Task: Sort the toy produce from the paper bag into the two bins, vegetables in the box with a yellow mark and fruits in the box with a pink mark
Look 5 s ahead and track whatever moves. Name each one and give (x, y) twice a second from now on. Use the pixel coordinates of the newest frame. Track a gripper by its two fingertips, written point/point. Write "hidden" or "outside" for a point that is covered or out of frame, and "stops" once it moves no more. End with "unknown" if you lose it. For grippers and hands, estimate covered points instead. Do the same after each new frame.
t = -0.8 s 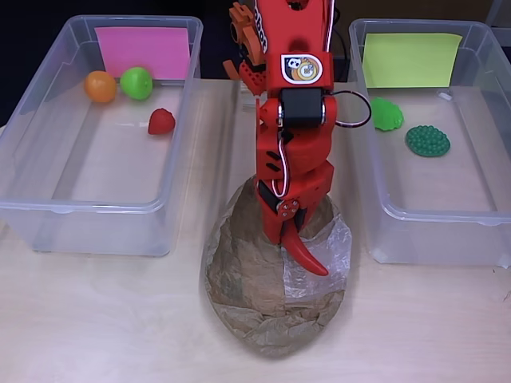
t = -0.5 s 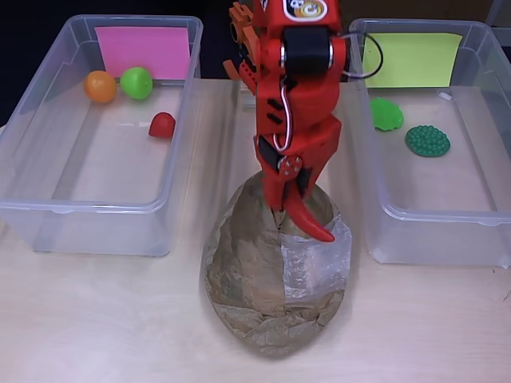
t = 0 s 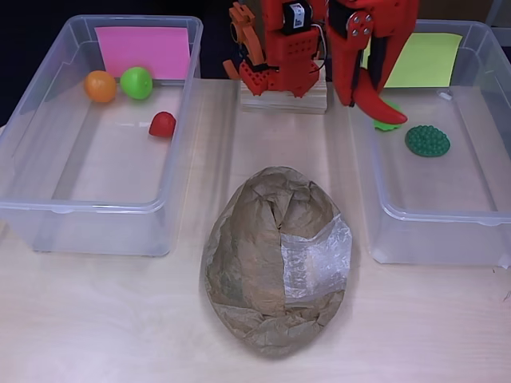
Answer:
red toy chili pepper: (374, 103) (414, 77) (395, 132) (392, 139) stops
gripper: (370, 99)/(362, 100) (413, 77)/(403, 78) (405, 100)/(375, 101) (440, 132)/(439, 132) (450, 159)/(450, 159) (266, 180)/(266, 180) (252, 160)/(252, 160) (269, 159)/(269, 159) (283, 148)/(283, 148) stops

